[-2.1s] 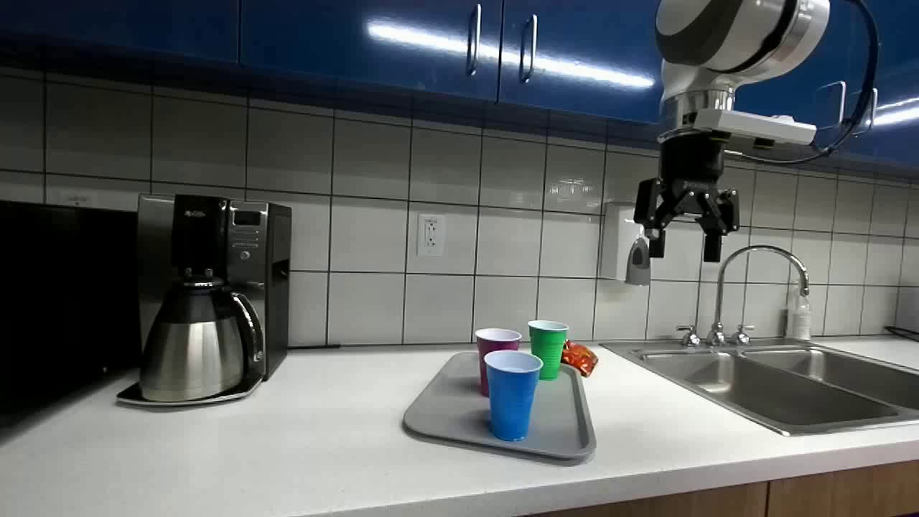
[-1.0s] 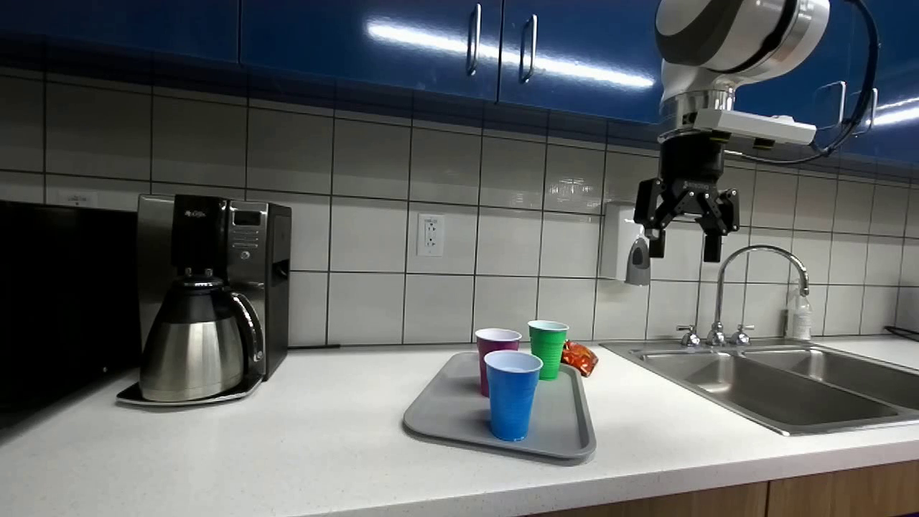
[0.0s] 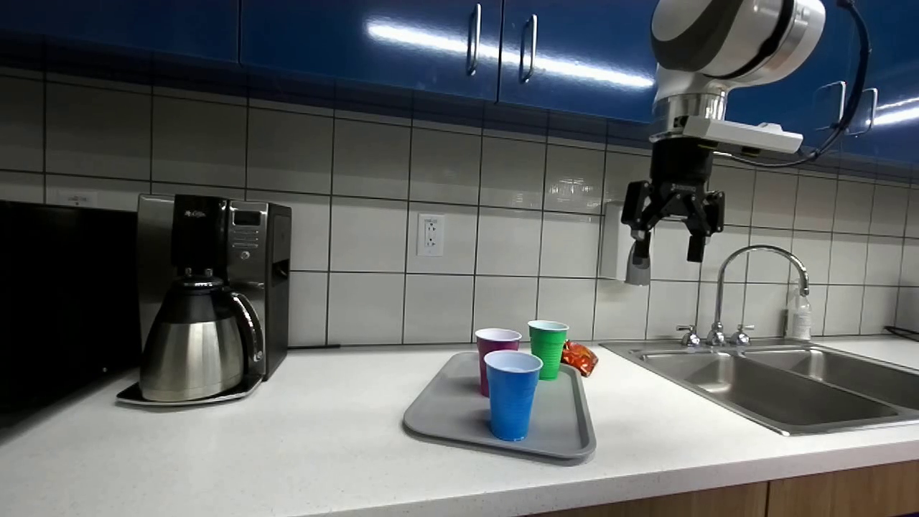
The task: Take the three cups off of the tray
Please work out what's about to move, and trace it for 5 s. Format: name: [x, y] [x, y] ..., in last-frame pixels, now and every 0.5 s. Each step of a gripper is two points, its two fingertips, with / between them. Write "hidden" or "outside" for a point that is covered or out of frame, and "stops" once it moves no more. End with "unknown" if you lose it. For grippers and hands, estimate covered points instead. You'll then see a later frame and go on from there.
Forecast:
gripper: [691, 261]/[644, 259] [668, 266]/[623, 266] [635, 277]/[589, 278] [605, 293]/[556, 295] [586, 306]/[535, 307] [580, 325]/[528, 328] [575, 343]/[522, 347] [568, 356]/[516, 360] [565, 366]/[513, 371] [554, 376]/[524, 379] [536, 378]/[533, 378]

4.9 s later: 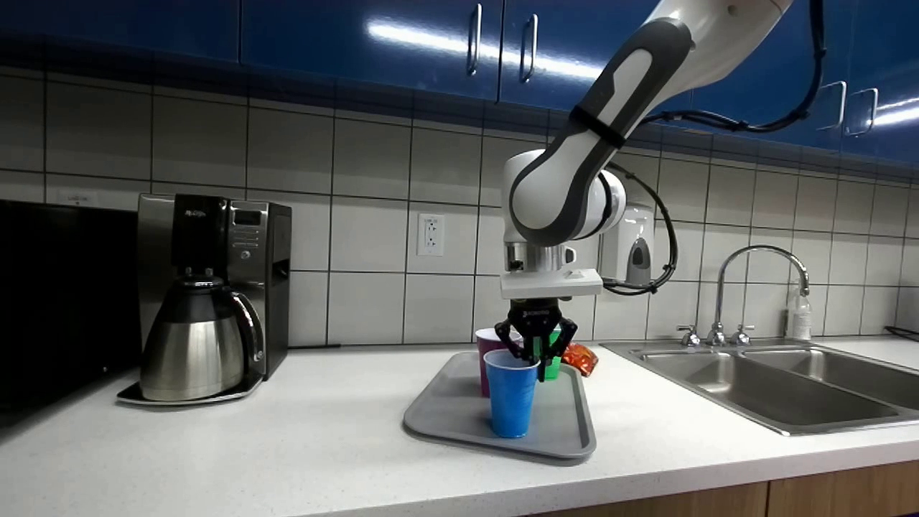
blue plastic cup: [511, 392] [506, 389] [504, 372] [503, 353] [532, 348] [564, 344] [592, 349] [619, 355] [632, 367] [640, 380] [648, 392]
gripper: [541, 379]/[533, 380] [532, 376]/[529, 376] [520, 357]/[517, 357] [528, 340]/[525, 340] [553, 332]/[549, 332] [588, 332]/[585, 332] [623, 340]/[620, 339] [647, 345]/[644, 345] [662, 360]/[659, 359] [669, 373]/[666, 373] [678, 385]/[670, 384]

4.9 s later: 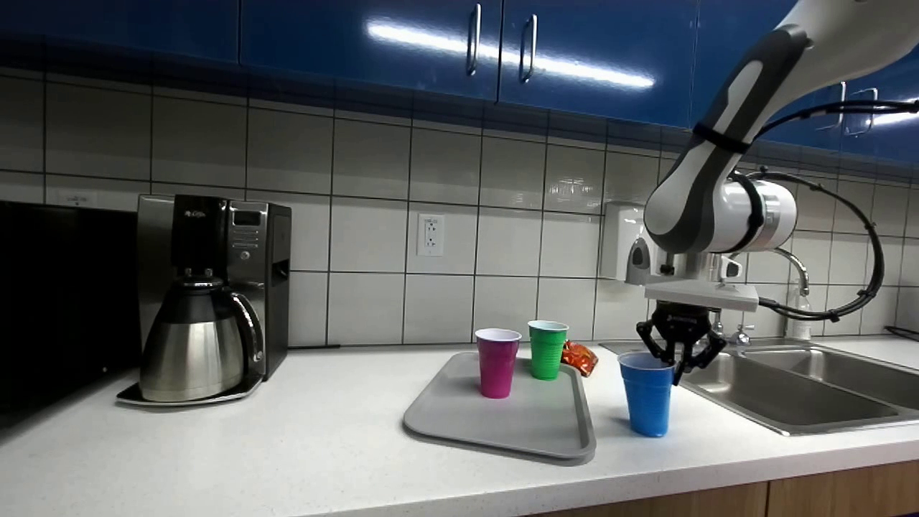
gripper: [675, 384]/[671, 383] [693, 387]/[657, 381] [701, 370]/[645, 360] [695, 348]/[639, 337] [689, 339]/[635, 329] [680, 328]/[628, 319] [666, 328]/[618, 321] [642, 328]/[597, 322] [618, 328]/[576, 321] [603, 330]/[562, 322] [592, 333]/[553, 326]

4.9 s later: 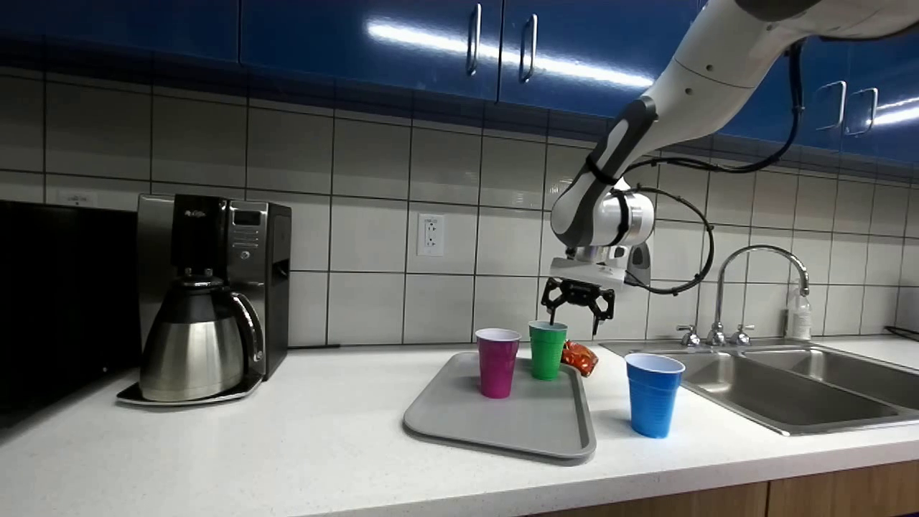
green plastic cup: [547, 349] [547, 349] [547, 349] [550, 350] [550, 349] [548, 344] [555, 340] [567, 337] [587, 338] [609, 350] [617, 358]
gripper: [593, 332]/[554, 325] [590, 340]/[551, 333] [588, 347]/[555, 342] [575, 350]/[564, 348] [568, 346]/[567, 346] [564, 340]/[563, 340] [571, 335]/[570, 335] [585, 332]/[584, 332] [605, 334]/[604, 334] [628, 344]/[627, 344] [638, 354]/[637, 354]

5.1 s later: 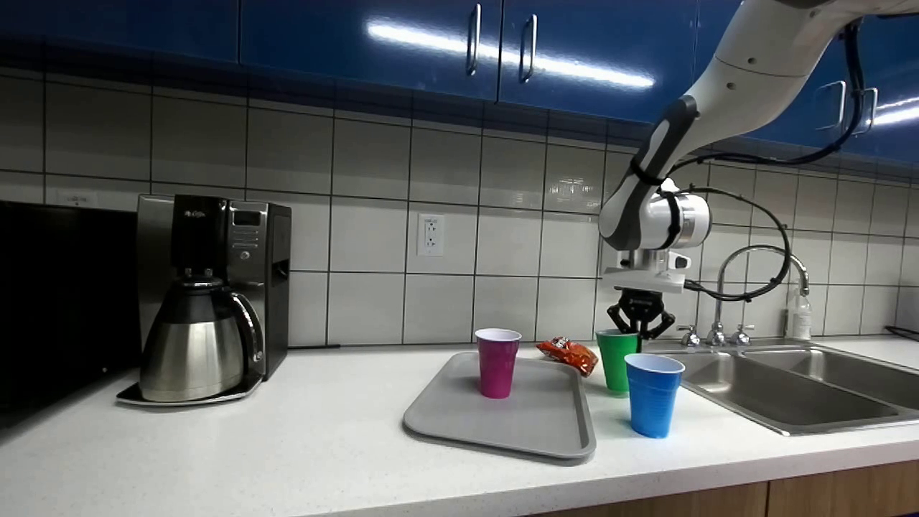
gripper: [639, 354]/[638, 354] [648, 361]/[635, 358] [666, 357]/[627, 349] [671, 341]/[625, 331] [664, 325]/[618, 315] [644, 318]/[599, 307] [619, 314]/[575, 304] [592, 309]/[548, 299] [577, 312]/[533, 303] [569, 311]/[525, 303] [557, 319]/[513, 313]

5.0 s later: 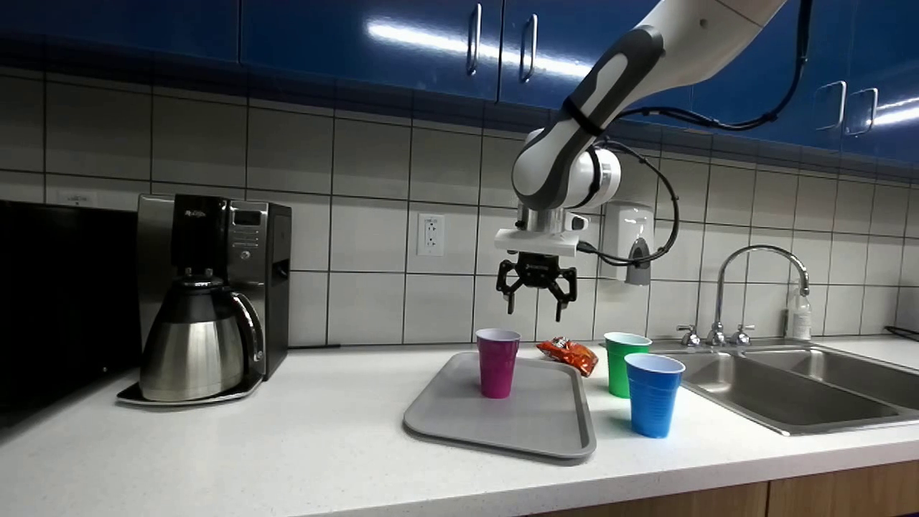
magenta plastic cup: [497, 362] [497, 362] [497, 362] [497, 362] [497, 362] [495, 362] [492, 362] [483, 354] [470, 346] [447, 341] [416, 335]
gripper: [557, 319]/[513, 313] [549, 330]/[505, 325] [542, 339]/[498, 335] [540, 347]/[497, 343] [533, 353]/[503, 351] [517, 355]/[511, 355] [511, 352]/[510, 352] [504, 346]/[502, 346] [490, 338]/[489, 338] [468, 333]/[466, 333] [439, 327]/[437, 327]

